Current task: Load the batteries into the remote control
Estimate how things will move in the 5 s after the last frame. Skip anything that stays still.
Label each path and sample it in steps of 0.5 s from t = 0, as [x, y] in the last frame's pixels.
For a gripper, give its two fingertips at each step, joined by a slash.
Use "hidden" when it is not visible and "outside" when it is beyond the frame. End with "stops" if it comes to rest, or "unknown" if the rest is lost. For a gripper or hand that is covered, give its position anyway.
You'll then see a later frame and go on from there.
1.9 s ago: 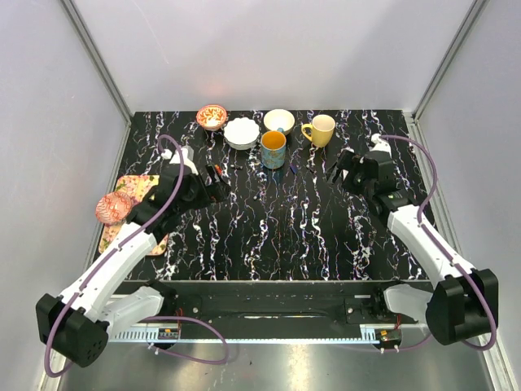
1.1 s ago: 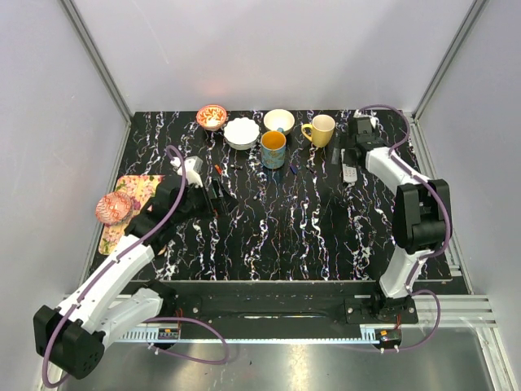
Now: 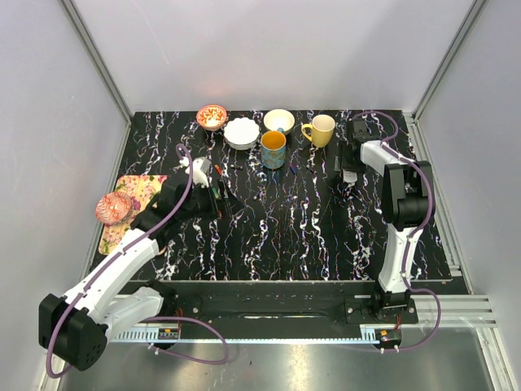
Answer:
white remote control: [348, 164] [348, 164] [309, 184] [282, 212] [272, 226] [273, 226] [273, 226] [273, 226] [271, 226] [268, 220] [263, 206]
robot's left gripper: [223, 207]/[244, 205] [225, 209]/[245, 207] [212, 205]/[234, 201] [193, 207]/[215, 197] [194, 212]/[216, 202] [200, 212]/[223, 205] [243, 211]/[267, 214] [264, 208]/[287, 215] [262, 212]/[283, 219] [268, 213]/[278, 217] [258, 185]/[267, 185]
robot's right gripper: [341, 172]/[358, 173] [344, 174]/[356, 175] [319, 176]/[333, 178] [271, 229]/[284, 230] [265, 232]/[278, 235] [263, 231]/[289, 235] [310, 221]/[339, 225] [309, 221]/[337, 223] [308, 219]/[336, 222] [308, 221]/[336, 225] [290, 220]/[315, 219]

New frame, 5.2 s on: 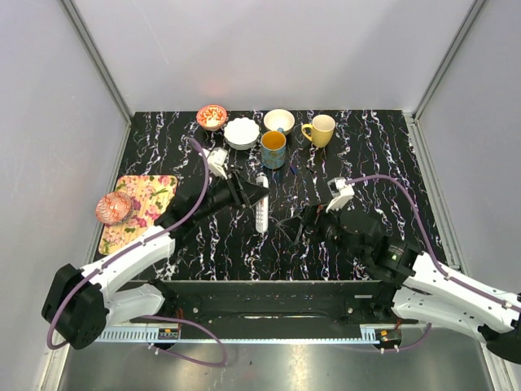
white remote control: [262, 204] [264, 194] [265, 193] [266, 194] [281, 189] [279, 198] [277, 199] [276, 199] [269, 199] [247, 200] [244, 200]
white battery cover: hidden hidden hidden hidden [285, 201] [281, 210] [279, 210] [278, 210] [272, 211] [256, 212] [255, 212]
robot's left gripper: [262, 189]/[269, 189] [265, 178]/[267, 180] [265, 175]/[266, 177] [263, 174]/[265, 177] [248, 170]/[265, 171] [260, 189]/[282, 189] [270, 187]/[284, 186] [278, 188]/[283, 188] [277, 190]/[279, 190] [243, 187]/[246, 186] [241, 186]/[243, 185]
robot's right gripper: [279, 222]/[301, 217] [267, 214]/[279, 209] [258, 212]/[264, 207] [259, 216]/[260, 213] [277, 209]/[287, 204] [277, 220]/[288, 215] [275, 220]/[286, 215] [274, 221]/[286, 216] [271, 220]/[295, 211] [272, 217]/[293, 212] [262, 214]/[274, 215]

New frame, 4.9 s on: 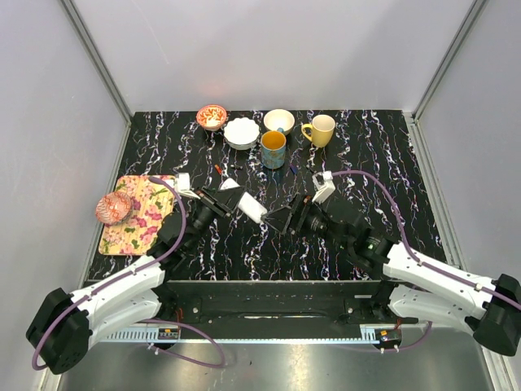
white remote control: [244, 200] [244, 200] [243, 200] [243, 200] [243, 200] [244, 201] [245, 203] [247, 205] [250, 207] [252, 207] [254, 208]
robot's left gripper: [242, 186]/[244, 186] [241, 187]/[244, 186] [240, 186]/[243, 186] [241, 186]/[243, 185] [242, 187]/[244, 186] [244, 189]/[247, 189] [245, 189]/[248, 189] [248, 192]/[251, 192] [249, 194]/[252, 194] [253, 195]/[256, 195] [255, 195]/[258, 195]
robot's right gripper: [263, 216]/[277, 216] [254, 211]/[264, 214] [256, 210]/[265, 214] [256, 210]/[265, 215] [256, 209]/[265, 214] [255, 210]/[264, 214] [259, 212]/[265, 215] [262, 214]/[267, 217] [262, 212]/[269, 216] [268, 219]/[275, 223] [269, 216]/[275, 221]

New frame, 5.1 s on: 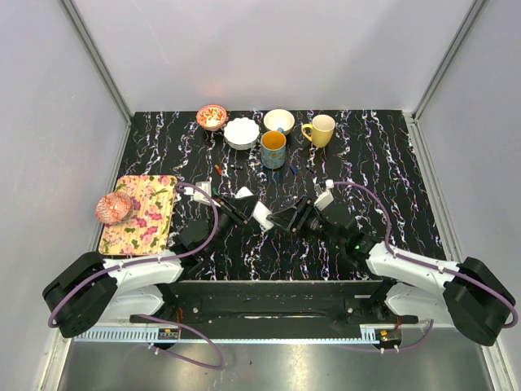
white remote control: [255, 209] [255, 209] [255, 209] [255, 210] [256, 211] [257, 211] [257, 211] [257, 211] [257, 211] [259, 213] [262, 216]
white battery cover: [264, 218] [264, 218] [263, 219] [263, 220] [264, 221] [265, 221] [265, 221] [265, 221] [265, 221] [267, 224] [269, 228]
robot's left gripper: [255, 195]/[258, 195] [255, 195]/[257, 195] [255, 196]/[258, 196] [256, 198]/[259, 198] [257, 199]/[260, 199] [258, 199]/[262, 199] [258, 198]/[262, 198] [258, 198]/[262, 198] [258, 198]/[261, 198] [260, 199]/[263, 199] [262, 204]/[266, 204]
robot's right gripper: [268, 216]/[275, 221] [267, 217]/[274, 221] [266, 217]/[274, 222] [265, 219]/[272, 224] [267, 220]/[273, 224] [267, 220]/[274, 224] [267, 220]/[274, 224] [268, 220]/[274, 224] [268, 220]/[274, 224] [268, 222]/[275, 226] [271, 226]/[278, 230]

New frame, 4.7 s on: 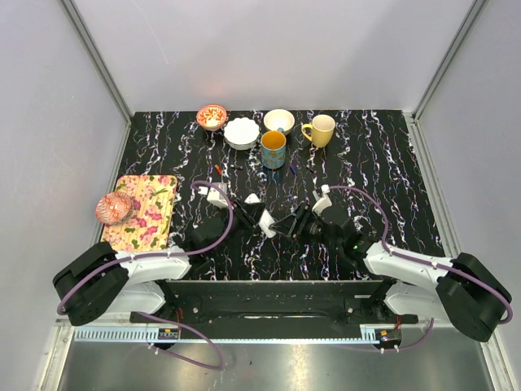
white remote control: [261, 215] [263, 217] [266, 222] [266, 220] [267, 216] [267, 219] [252, 217] [240, 218] [233, 223] [226, 223] [224, 222]
white battery cover: [269, 226] [269, 229] [272, 234] [273, 231] [274, 228] [307, 252] [308, 253] [308, 252] [308, 249] stops
robot's left gripper: [262, 203]/[265, 203] [263, 205]/[266, 205] [266, 210]/[270, 210] [267, 208]/[270, 208] [267, 204]/[270, 203] [268, 207]/[270, 206] [252, 200]/[255, 199] [237, 207]/[240, 206] [230, 211]/[233, 210] [223, 210]/[226, 209] [221, 209]/[223, 209]
robot's right gripper: [270, 226]/[277, 230] [273, 227]/[280, 231] [275, 231]/[283, 235] [275, 230]/[283, 234] [268, 224]/[286, 225] [282, 225]/[303, 221] [299, 231]/[313, 230] [303, 259]/[303, 259] [299, 254]/[299, 254] [297, 231]/[297, 231] [293, 179]/[303, 180]

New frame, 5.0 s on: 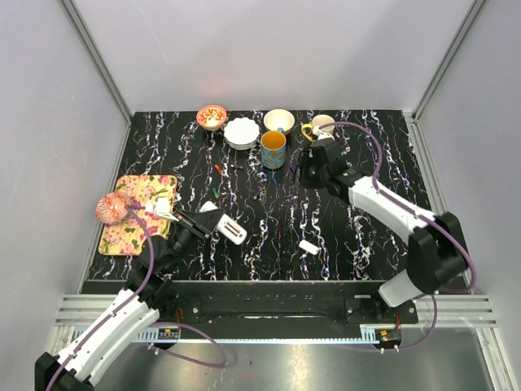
white remote control: [224, 222] [208, 220] [199, 223] [198, 224] [198, 226] [200, 225] [223, 220] [232, 225] stops
green battery: [216, 193] [216, 193] [216, 193] hidden hidden hidden hidden hidden hidden [293, 222] [291, 222]
robot's left gripper: [221, 209]/[223, 209] [205, 201]/[207, 201] [194, 209]/[196, 208] [194, 211]/[196, 210] [194, 211]/[196, 211] [196, 211]/[198, 210] [220, 207]/[222, 206] [231, 211]/[232, 210] stops
robot's right gripper: [292, 179]/[302, 180] [240, 185]/[252, 183] [214, 193]/[230, 187] [211, 193]/[222, 187] [216, 191]/[218, 189] [232, 198]/[232, 198] [277, 214]/[277, 214] [292, 216]/[292, 216] [288, 218]/[296, 216] [292, 220]/[298, 218] [288, 217]/[295, 215]

